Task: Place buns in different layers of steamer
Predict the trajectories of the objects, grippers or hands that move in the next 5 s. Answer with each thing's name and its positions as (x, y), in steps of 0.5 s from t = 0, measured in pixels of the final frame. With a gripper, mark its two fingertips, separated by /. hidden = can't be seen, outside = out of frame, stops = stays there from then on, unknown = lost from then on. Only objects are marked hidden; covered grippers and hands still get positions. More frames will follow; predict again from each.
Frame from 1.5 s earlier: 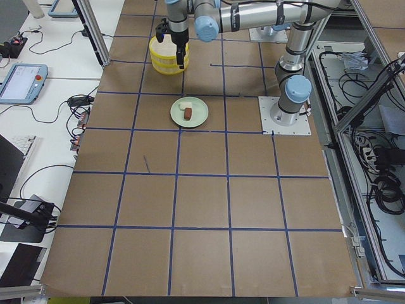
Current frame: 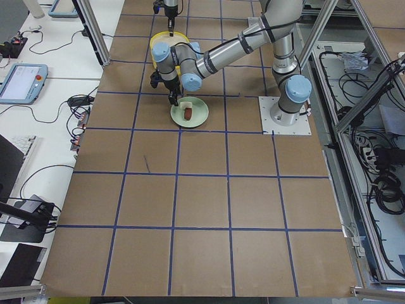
white bun: (185, 105) (185, 103) (185, 101) (176, 77) (172, 67) (171, 65) (170, 63) hidden hidden hidden hidden
yellow steamer layer: (169, 48) (171, 38) (172, 28) (173, 16) (174, 11) (174, 10) (174, 9) (173, 17) (172, 29) (171, 42) (170, 43)
robot's left gripper: (177, 106)/(180, 94) (185, 107)/(187, 97) (185, 104)/(185, 101) (175, 79)/(175, 78) (171, 54)/(171, 53) (171, 57)/(170, 52) (170, 57)/(169, 46) (172, 85)/(173, 74) (185, 111)/(187, 98) (190, 114)/(192, 103) (191, 113)/(192, 108)
robot's right gripper: (172, 36)/(172, 35) (172, 30)/(172, 29) (174, 18)/(174, 18) (175, 3)/(175, 3) outside outside outside (176, 7)/(176, 6) (175, 24)/(175, 23) (176, 31)/(176, 30) (175, 32)/(176, 31)

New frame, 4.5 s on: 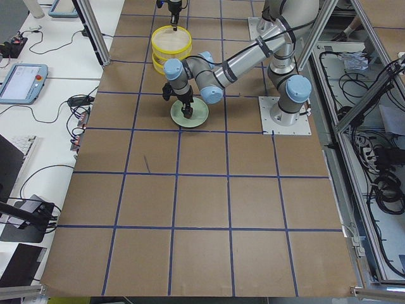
brown bun: (188, 113) (185, 110) (182, 108) (180, 105) (178, 100) (177, 96) (176, 95) (176, 94) (176, 94) (175, 93) (173, 75)
robot's left gripper: (190, 114)/(192, 103) (191, 113)/(192, 108) (188, 109)/(188, 109) (179, 97)/(179, 97) (179, 93)/(179, 93) (179, 93)/(179, 93) (179, 92)/(179, 92) (178, 92)/(178, 92) (178, 91)/(178, 91) (178, 91)/(178, 91) (176, 81)/(176, 81)
robot's right gripper: (176, 31)/(176, 30) (175, 32)/(176, 31) (174, 32)/(175, 31) (173, 33)/(173, 32) (173, 36)/(173, 35) (173, 37)/(174, 36) (174, 37)/(174, 36) (174, 38)/(174, 37) (175, 38)/(176, 37) (176, 39)/(176, 38) (175, 35)/(177, 27)

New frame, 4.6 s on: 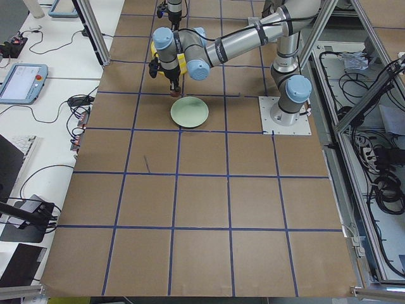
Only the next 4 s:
brown bun: (175, 93) (172, 68) (171, 48) (172, 37) (170, 43) (168, 48) stops
robot's left gripper: (178, 91)/(178, 91) (174, 72)/(174, 72) (174, 40)/(174, 40) (173, 39)/(173, 38) (170, 41)/(170, 32) (181, 44)/(181, 30) (194, 48)/(194, 35) stops
robot's right gripper: (175, 40)/(176, 37) (176, 29)/(179, 20) outside outside outside outside outside outside outside

